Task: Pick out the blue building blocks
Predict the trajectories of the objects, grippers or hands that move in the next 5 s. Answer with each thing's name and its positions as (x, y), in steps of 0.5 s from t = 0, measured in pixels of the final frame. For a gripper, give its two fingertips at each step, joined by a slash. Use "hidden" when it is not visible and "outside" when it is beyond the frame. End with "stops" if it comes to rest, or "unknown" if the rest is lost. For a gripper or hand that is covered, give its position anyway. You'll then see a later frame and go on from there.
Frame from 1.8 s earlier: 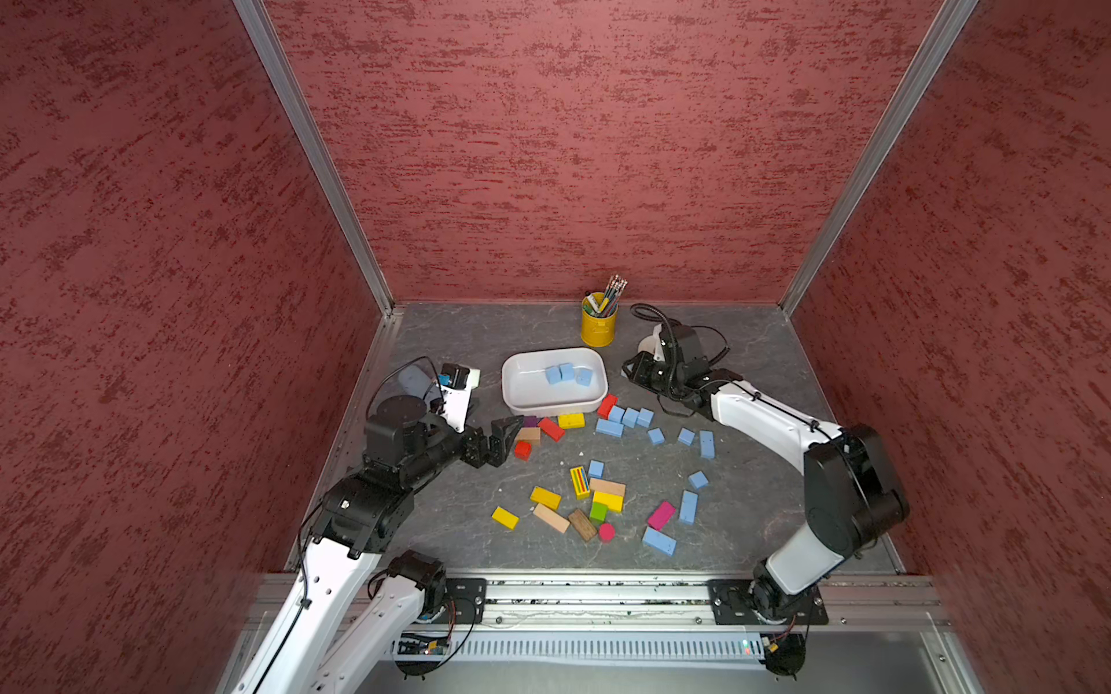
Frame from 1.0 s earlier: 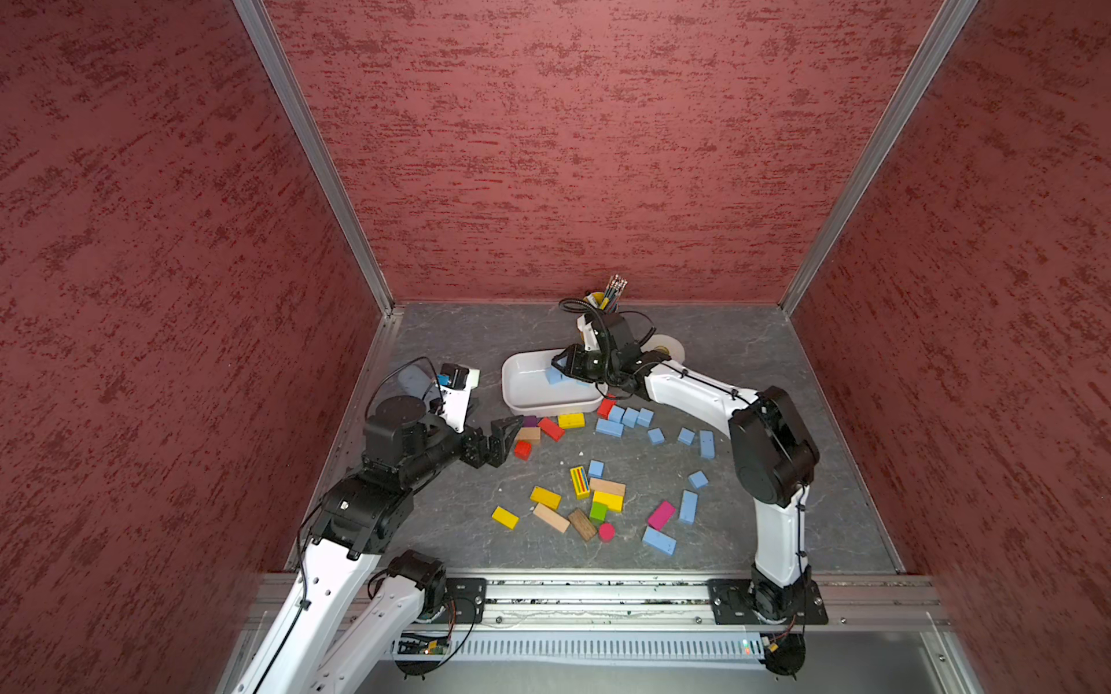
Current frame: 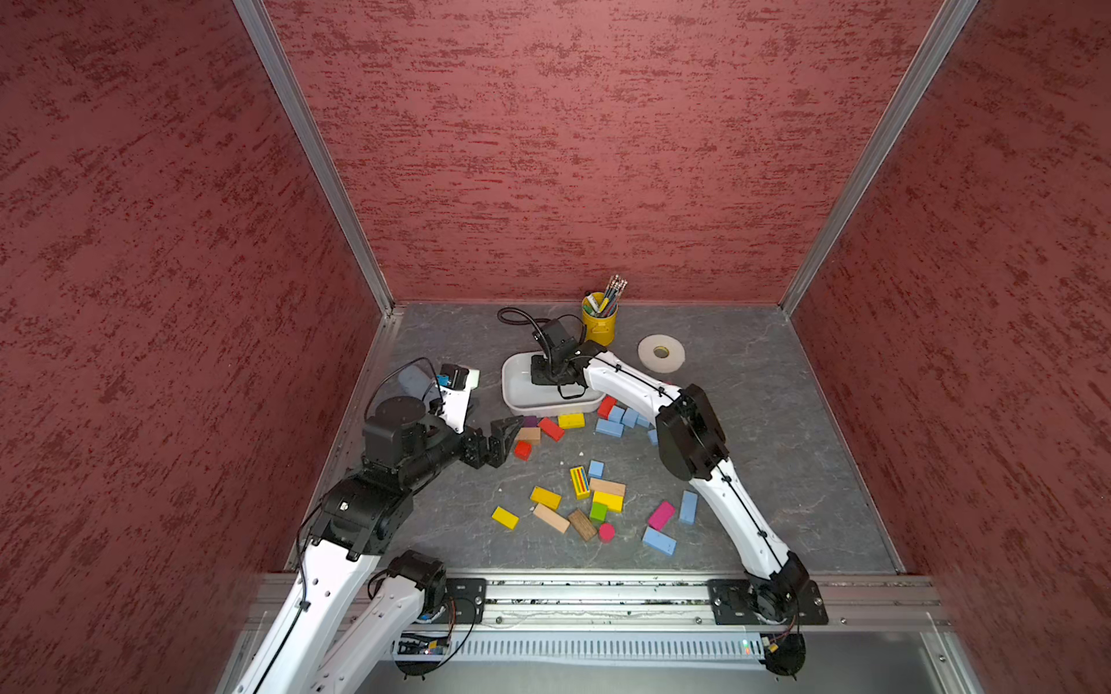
robot's right gripper: (537, 371)/(547, 371) (535, 370)/(551, 370) (530, 361)/(552, 361) (550, 342)/(581, 342) (577, 354)/(612, 354) (610, 377)/(647, 378) (643, 397)/(675, 402) (642, 407)/(668, 411) (643, 411)/(665, 414) (646, 414)/(657, 416) (645, 398)/(656, 401)

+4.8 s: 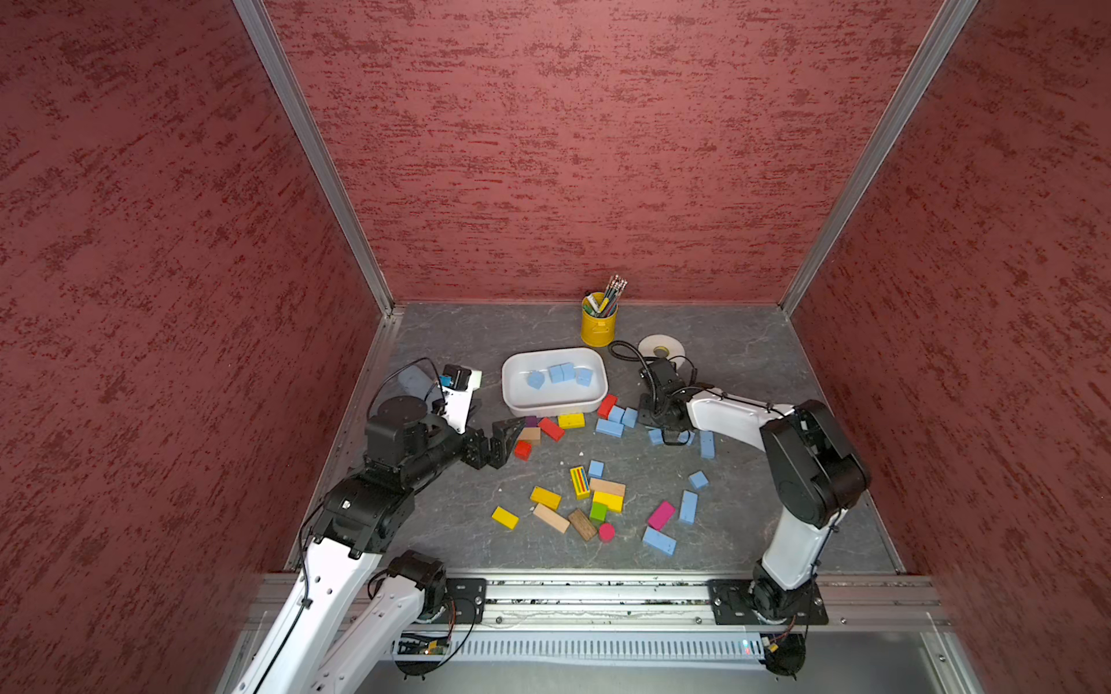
robot's left gripper: (484, 403)/(524, 421) (482, 402)/(523, 421) (482, 402)/(523, 421) (481, 402)/(522, 421) (481, 402)/(522, 421) (481, 402)/(522, 421) (481, 402)/(522, 421) (481, 402)/(522, 421) (481, 402)/(523, 421) (502, 407)/(540, 426) (582, 416)/(621, 445)
robot's right gripper: (647, 413)/(658, 415) (630, 369)/(641, 371) (575, 358)/(586, 359) (529, 364)/(540, 364) (517, 377)/(527, 376) (520, 379)/(531, 378) (525, 368)/(537, 366) (515, 363)/(535, 361) (522, 330)/(554, 328) (573, 357)/(615, 351) (635, 392)/(678, 393)

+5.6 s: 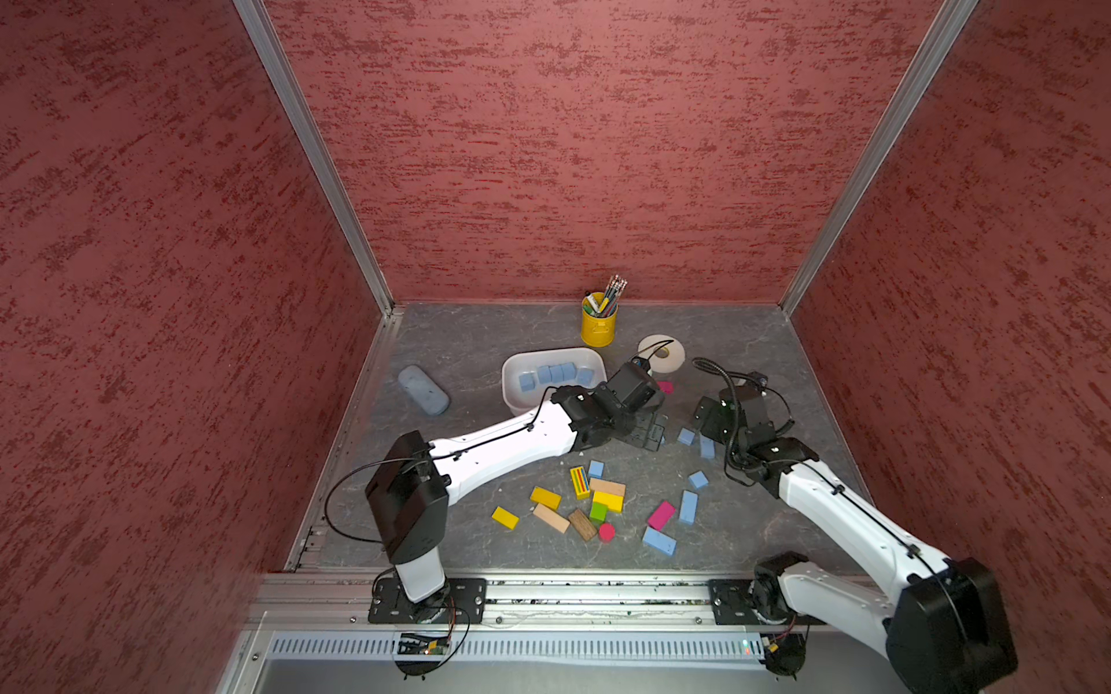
robot's left gripper: (615, 411)/(659, 428) (618, 412)/(659, 424) (628, 414)/(665, 425) (627, 412)/(661, 422) (625, 410)/(659, 420) (629, 419)/(656, 429) (632, 418)/(646, 423) (636, 414)/(648, 419) (615, 369)/(629, 372) (542, 374)/(555, 373) (522, 384)/(535, 383)

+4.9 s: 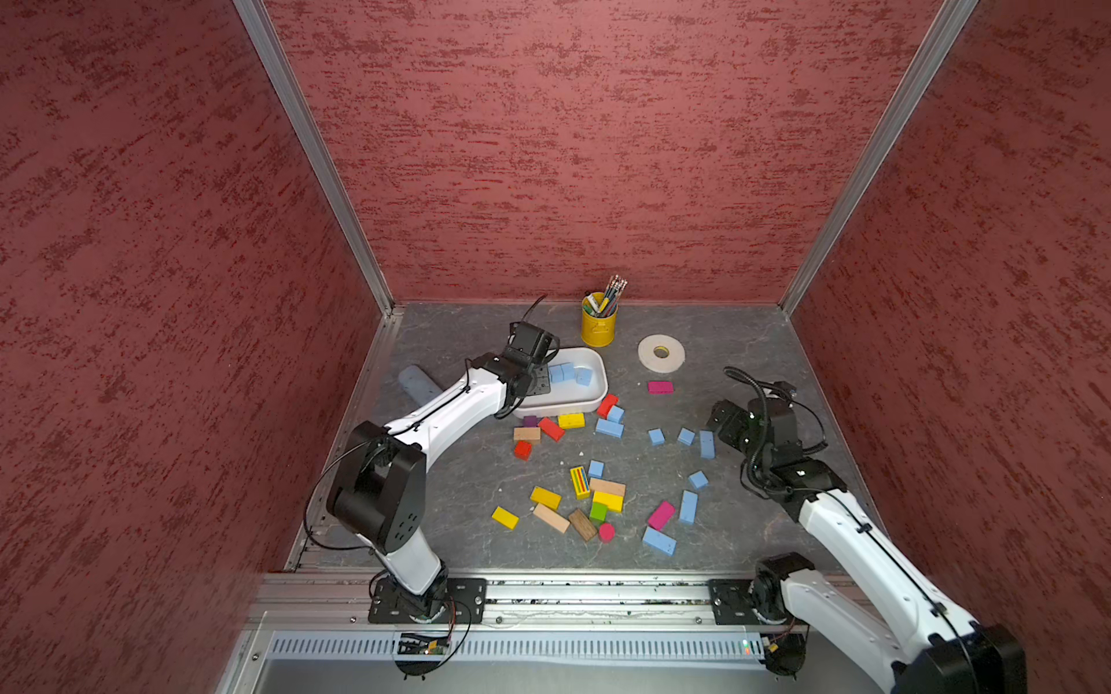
robot's left gripper: (522, 380)/(535, 378) (531, 384)/(544, 383) (537, 387)/(549, 386) (533, 390)/(555, 388) (526, 368)/(562, 365) (500, 384)/(546, 383) (504, 394)/(547, 411) (501, 407)/(542, 432) stops
robot's right gripper: (715, 406)/(753, 427) (714, 407)/(753, 427) (714, 408)/(753, 428) (714, 408)/(752, 428) (706, 407)/(743, 426) (688, 404)/(724, 421) (654, 397)/(684, 412) (625, 401)/(650, 410) (612, 401)/(635, 406) (606, 404)/(628, 407) (608, 410)/(627, 412)

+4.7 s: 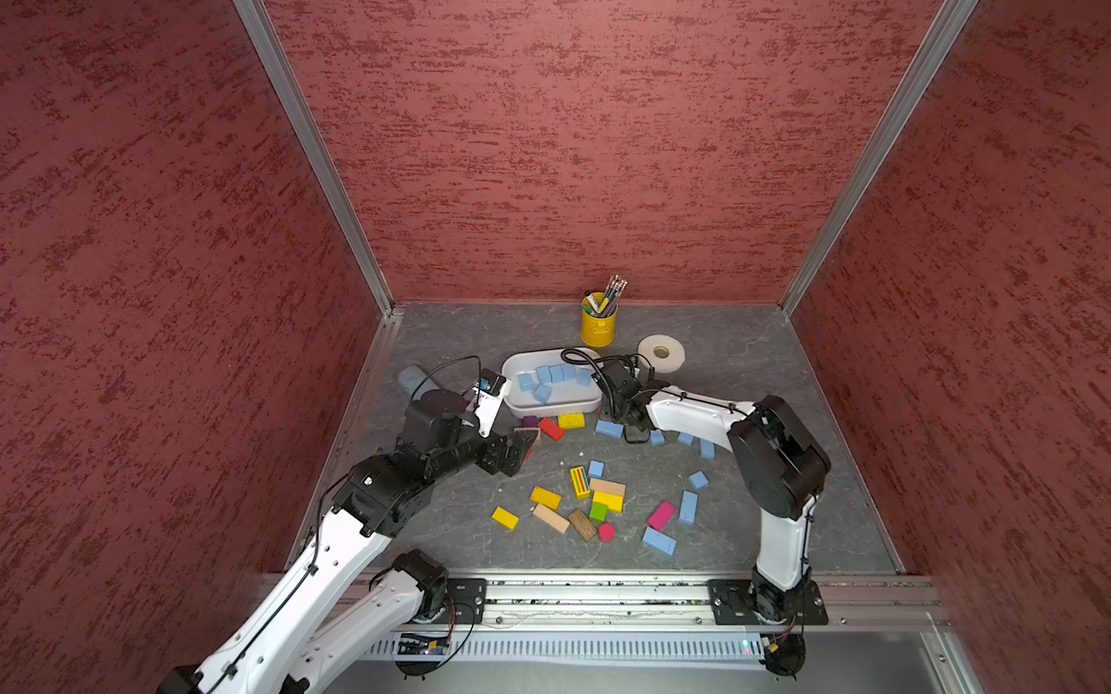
robot's right gripper: (606, 406)/(628, 409) (610, 410)/(627, 411) (615, 409)/(626, 411) (614, 384)/(625, 385) (595, 360)/(606, 361) (582, 368)/(593, 367) (579, 376)/(589, 375) (574, 373)/(584, 372) (572, 369)/(585, 367) (567, 368)/(588, 365) (574, 340)/(604, 340)

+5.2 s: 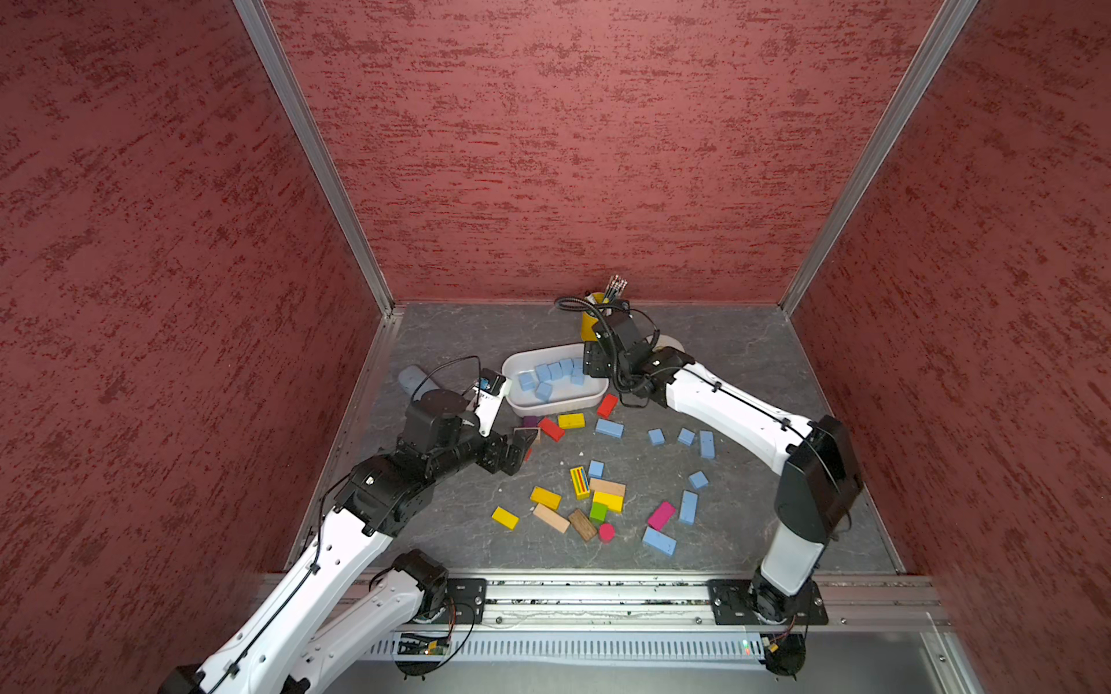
robot's right gripper: (587, 352)/(619, 352) (627, 382)/(663, 387) (640, 407)/(677, 414) (622, 417)/(661, 426) (602, 416)/(641, 424) (595, 417)/(631, 425) (592, 421)/(623, 427) (594, 424)/(622, 429) (597, 424)/(620, 428) (597, 423)/(620, 427) (597, 404)/(621, 409)

